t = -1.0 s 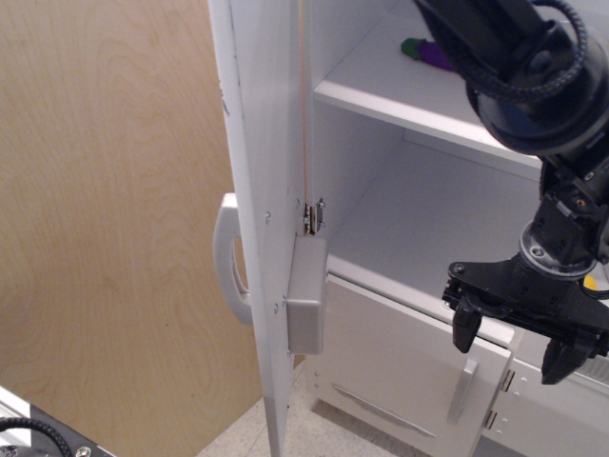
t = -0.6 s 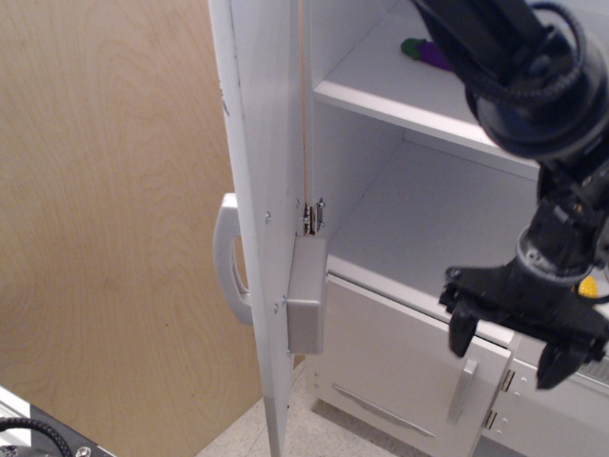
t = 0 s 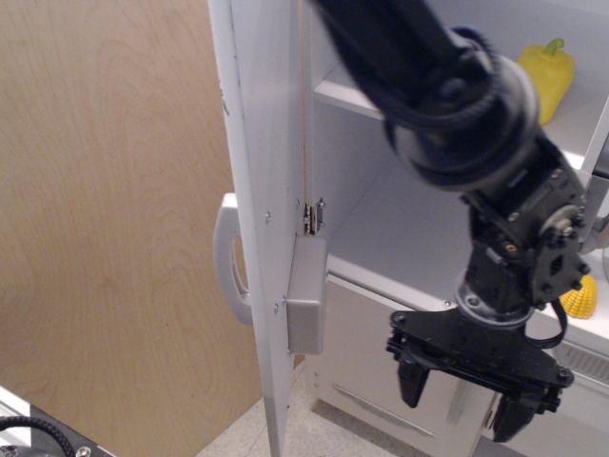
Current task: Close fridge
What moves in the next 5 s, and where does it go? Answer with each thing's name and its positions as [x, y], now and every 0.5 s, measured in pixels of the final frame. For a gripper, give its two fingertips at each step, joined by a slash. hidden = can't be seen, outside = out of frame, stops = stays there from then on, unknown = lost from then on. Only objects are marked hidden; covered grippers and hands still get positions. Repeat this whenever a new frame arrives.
white fridge door: [269, 195] [269, 195] [269, 195] [269, 195] [285, 202] [313, 210] [361, 190] [396, 183] [431, 176] [437, 169] [441, 164]
black gripper: [411, 407]/[500, 442] [316, 417]/[399, 449] [222, 427]/[299, 455] [174, 348]/[251, 385] [146, 292]/[220, 334] [153, 270]/[227, 303] [236, 236]/[313, 257] [294, 207]/[371, 219] [352, 177]/[429, 182] [370, 157]/[447, 159] [383, 147]/[459, 145]

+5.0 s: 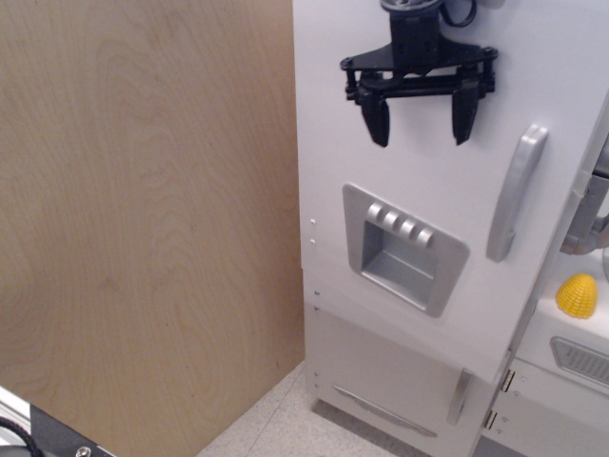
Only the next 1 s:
black gripper: [383, 147]/[459, 145] [392, 135]/[468, 130] [401, 126]/[475, 120]

